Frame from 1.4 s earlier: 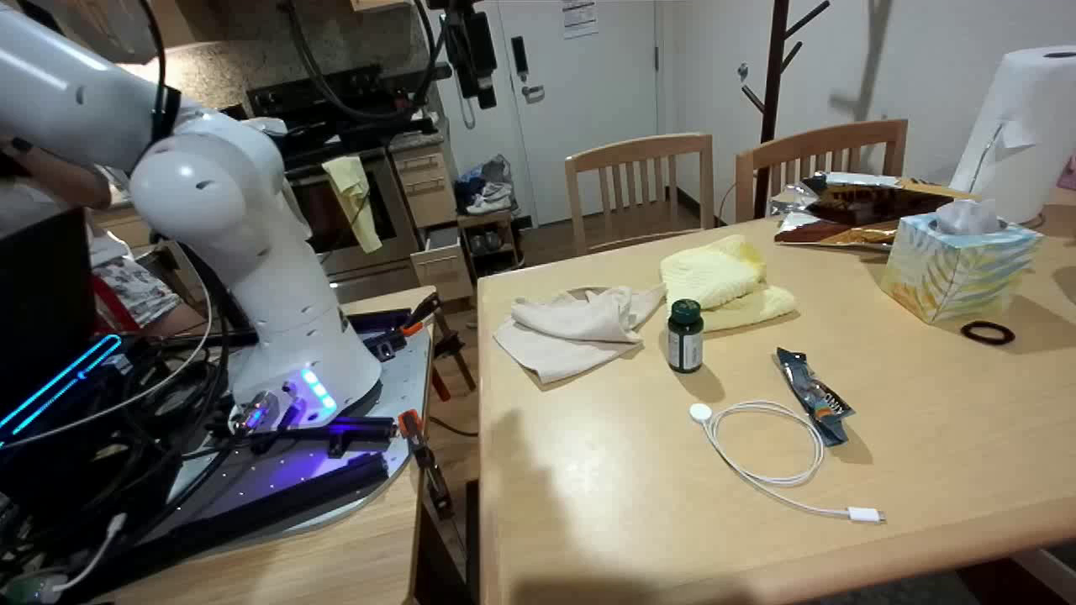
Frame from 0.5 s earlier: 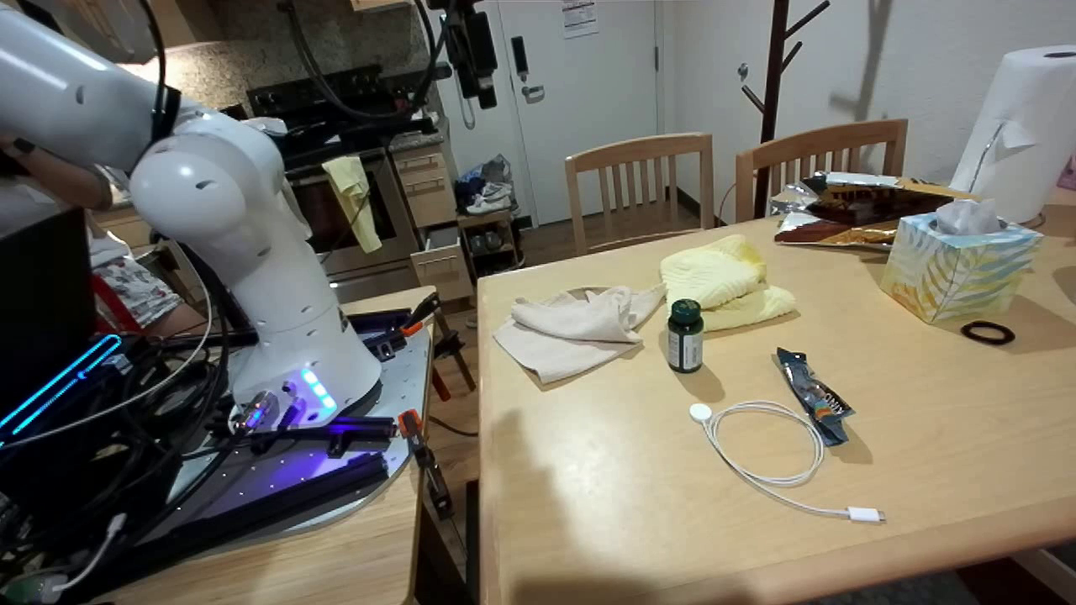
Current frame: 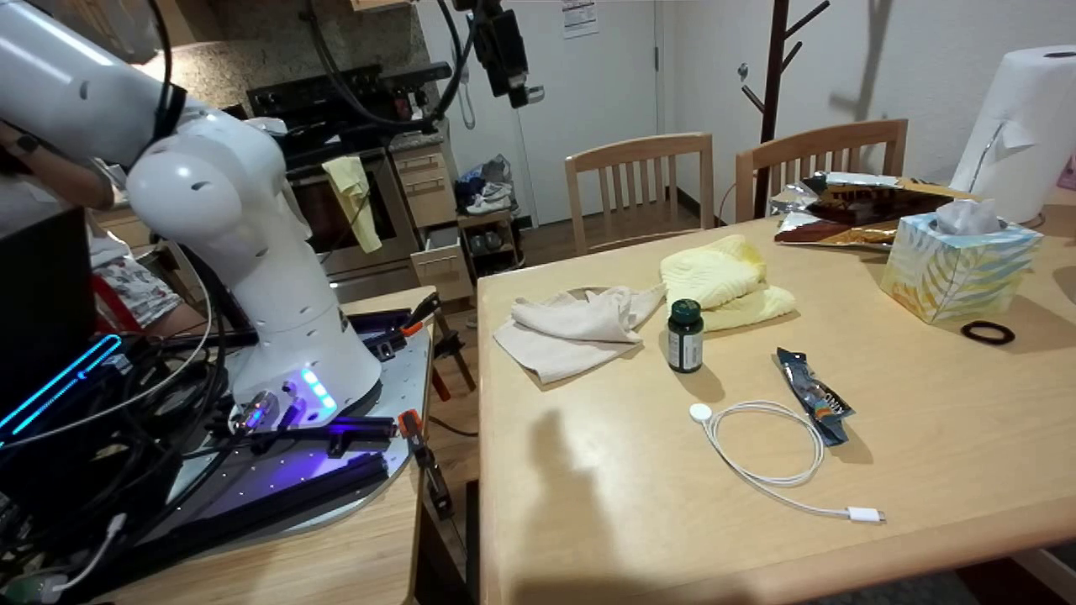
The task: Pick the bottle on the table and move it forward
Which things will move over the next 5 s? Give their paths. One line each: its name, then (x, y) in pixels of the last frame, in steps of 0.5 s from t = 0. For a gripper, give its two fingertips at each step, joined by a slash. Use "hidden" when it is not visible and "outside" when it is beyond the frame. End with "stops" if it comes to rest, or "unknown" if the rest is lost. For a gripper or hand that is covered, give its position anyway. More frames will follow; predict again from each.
gripper: (520, 106)/(503, 96) (565, 122)/(548, 110) (630, 149)/(608, 134) (673, 205)/(650, 184) (678, 222)/(654, 198) (693, 240)/(670, 217) (699, 279)/(680, 250) (695, 301)/(686, 264) (701, 336)/(687, 300) (704, 323)/(685, 292) (676, 332)/(662, 299)

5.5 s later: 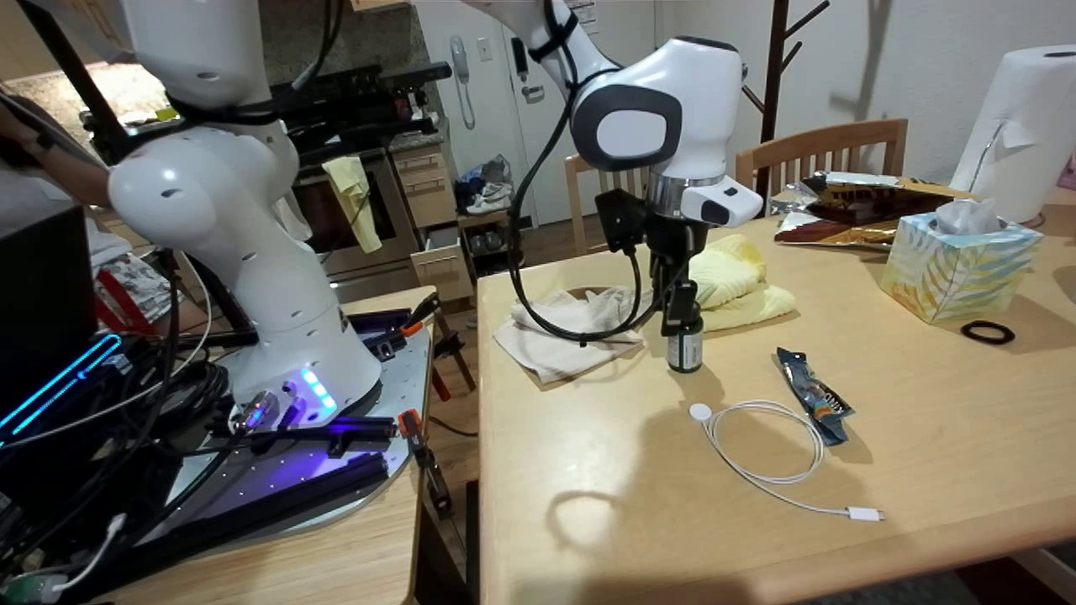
dark green pill bottle: (684, 336) (684, 336) (684, 336) (685, 336) (685, 336) (689, 333) (696, 311) (714, 278) (744, 246) (774, 215) (782, 233)
gripper: (668, 334)/(659, 311) (675, 325)/(663, 297) (680, 323)/(663, 290) (694, 320)/(674, 289) (688, 327)/(678, 310) (689, 325)/(680, 309) (698, 298)/(688, 283) (711, 258)/(700, 245) (746, 205)/(732, 194) (783, 184)/(767, 174) (793, 213)/(778, 201)

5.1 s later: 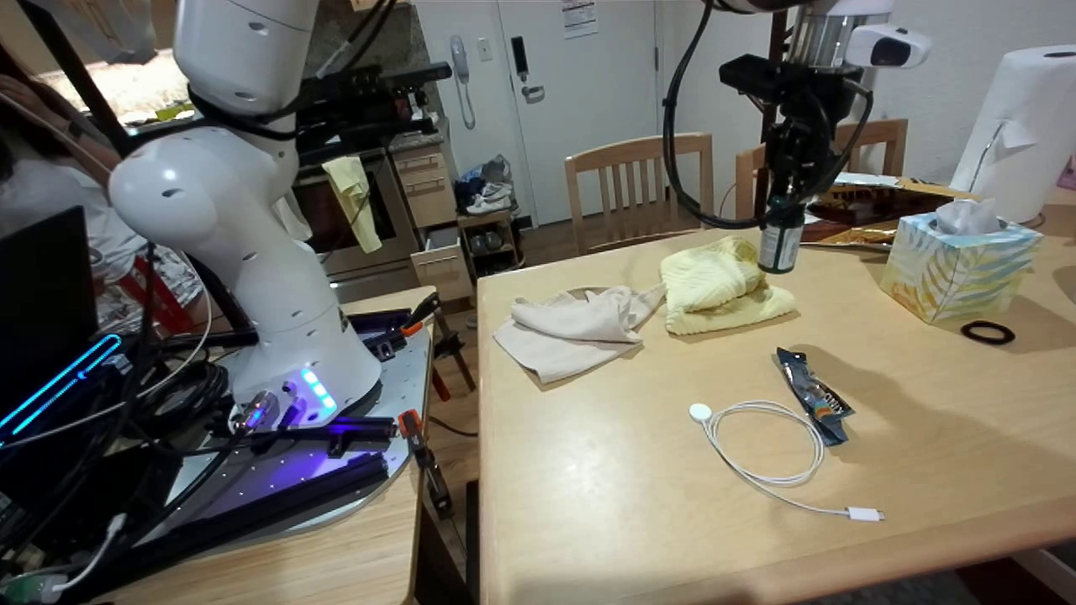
dark green pill bottle: (782, 237) (788, 264) (804, 274) (825, 280) (839, 300) (861, 306) (854, 306) (837, 305) (835, 301) (833, 296) (830, 291)
gripper: (791, 219)/(776, 207) (796, 253)/(782, 240) (812, 259)/(795, 247) (834, 260)/(815, 248) (845, 283)/(826, 269) (872, 289)/(851, 274) (864, 289)/(844, 274) (848, 290)/(829, 275) stops

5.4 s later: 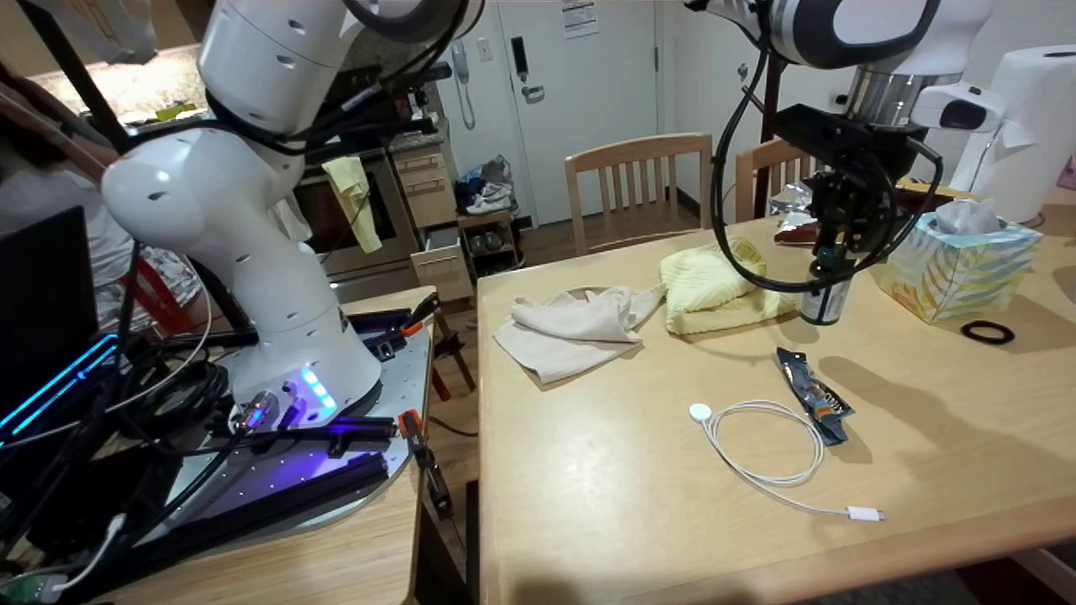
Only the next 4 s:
dark green pill bottle: (827, 287) (830, 307) (832, 324) stops
gripper: (840, 273)/(822, 257) (840, 294)/(823, 278) (848, 311)/(831, 294) (850, 309)/(832, 293) (847, 314)/(830, 297) (857, 312)/(825, 282) (871, 281)/(831, 247) (862, 274)/(824, 240) (841, 280)/(812, 241)

